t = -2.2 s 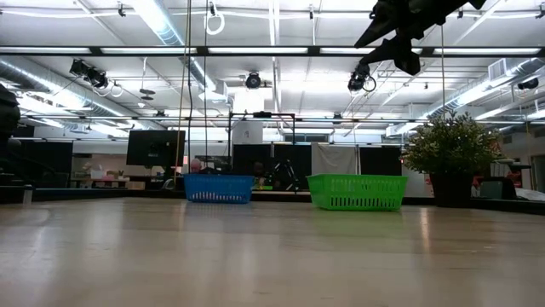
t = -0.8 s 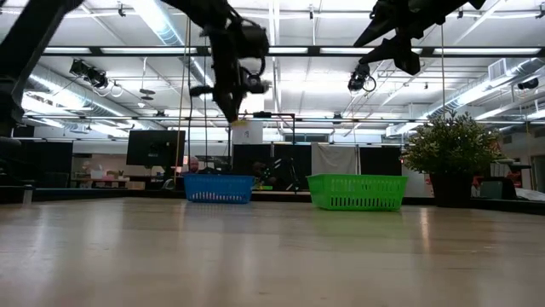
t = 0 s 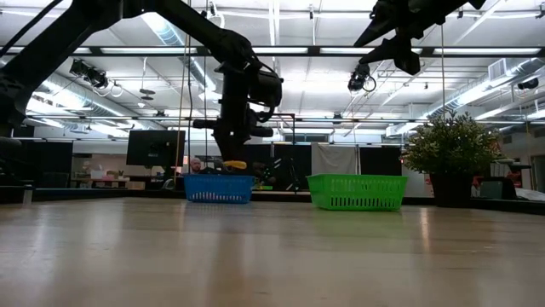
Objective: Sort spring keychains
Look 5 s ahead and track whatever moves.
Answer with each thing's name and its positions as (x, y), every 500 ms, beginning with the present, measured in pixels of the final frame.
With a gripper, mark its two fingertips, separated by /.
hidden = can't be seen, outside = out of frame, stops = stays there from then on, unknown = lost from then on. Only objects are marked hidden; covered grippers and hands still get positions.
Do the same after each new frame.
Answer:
robot's left gripper: (227, 163)/(229, 163) (223, 162)/(232, 164) (234, 107)/(245, 107) outside outside outside outside outside outside outside outside
robot's right gripper: (354, 48)/(359, 62) (354, 48)/(359, 62) (360, 50)/(365, 65) (365, 36)/(368, 51) (377, 2)/(378, 23) outside outside outside outside outside outside

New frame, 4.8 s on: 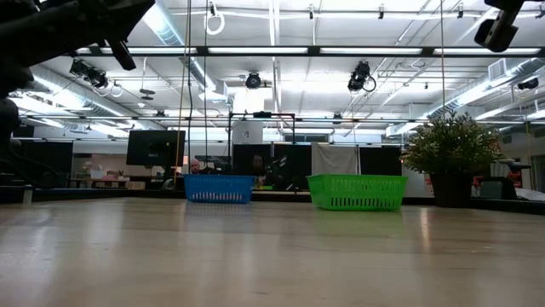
robot's left gripper: outside (147, 3)/(147, 3) (153, 37)/(153, 37) (157, 82)/(157, 81) (149, 77)/(149, 77) (144, 74)/(144, 74) (146, 67)/(146, 67) stops
robot's right gripper: outside outside outside (463, 3)/(462, 4) (464, 8)/(464, 9) outside (454, 4)/(453, 5) (445, 26)/(444, 27) (443, 75)/(443, 75) stops

